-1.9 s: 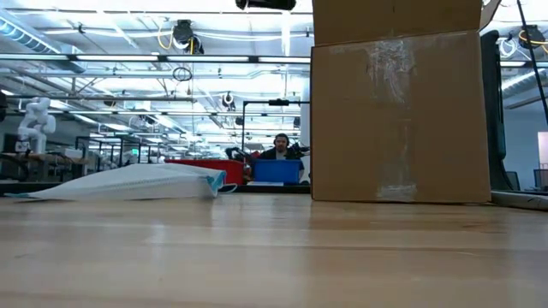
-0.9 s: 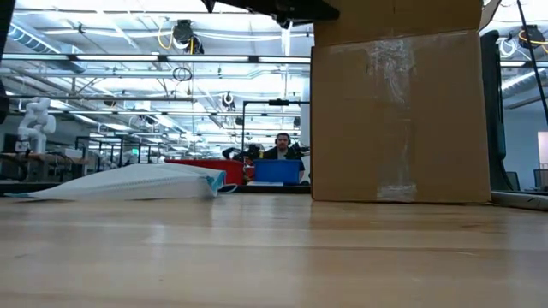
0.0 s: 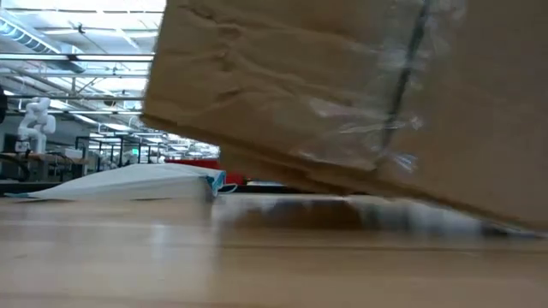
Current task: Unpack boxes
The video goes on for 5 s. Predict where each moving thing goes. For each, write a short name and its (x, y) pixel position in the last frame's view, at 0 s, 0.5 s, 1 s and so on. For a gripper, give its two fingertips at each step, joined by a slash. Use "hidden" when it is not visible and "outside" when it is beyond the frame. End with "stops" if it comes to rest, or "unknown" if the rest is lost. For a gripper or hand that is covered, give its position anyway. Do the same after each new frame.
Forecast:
taped cardboard box: (377, 56) (423, 68) (441, 73) (441, 73) (431, 73) (410, 75) (388, 78) (366, 81) (361, 81) stops
left gripper: outside (287, 19)/(283, 4) outside (211, 60)/(220, 39) (232, 68)/(238, 48) outside outside outside outside outside outside

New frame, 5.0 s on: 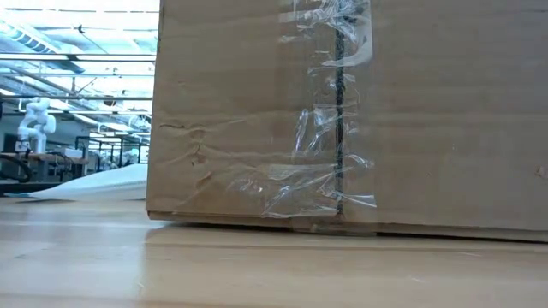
taped cardboard box: (361, 81) (361, 81) (346, 83) (328, 86) (313, 88) (301, 88) (283, 88) (282, 88) (280, 88) stops
right gripper: outside outside outside outside (511, 185)/(535, 196) (500, 172)/(523, 188) (502, 157)/(521, 168) (527, 164)/(540, 166) (522, 153)/(542, 161) (517, 142)/(544, 155) outside

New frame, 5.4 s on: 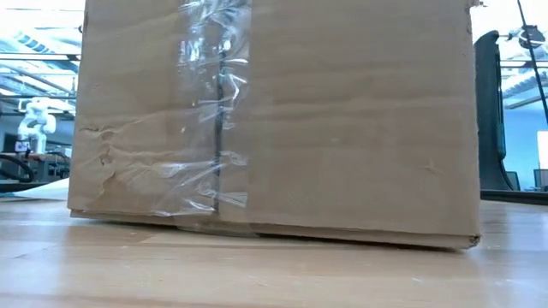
taped cardboard box: (275, 87) (271, 88) (271, 88) (283, 91) (289, 92) (292, 94) stops

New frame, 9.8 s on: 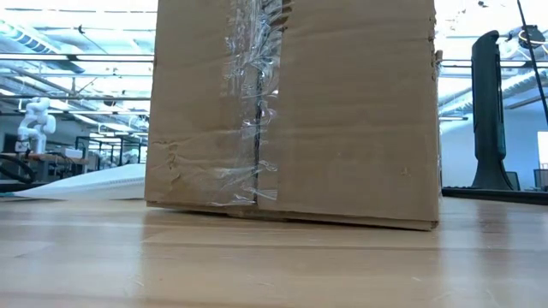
taped cardboard box: (294, 94) (294, 94) (294, 94) (294, 94) (294, 94) (301, 95) (306, 95) (308, 95) (308, 94) (315, 94) (328, 94)

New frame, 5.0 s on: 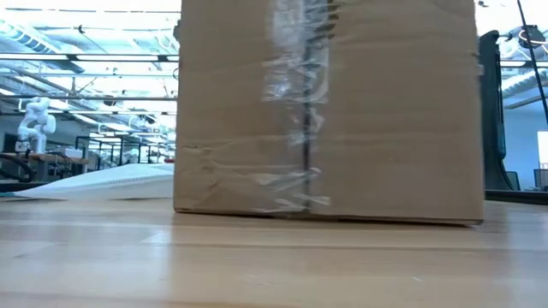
taped cardboard box: (328, 94) (356, 94) (373, 94) (375, 94) (383, 94) (381, 95) (379, 95) (376, 95) (372, 96) (366, 97) (366, 97)

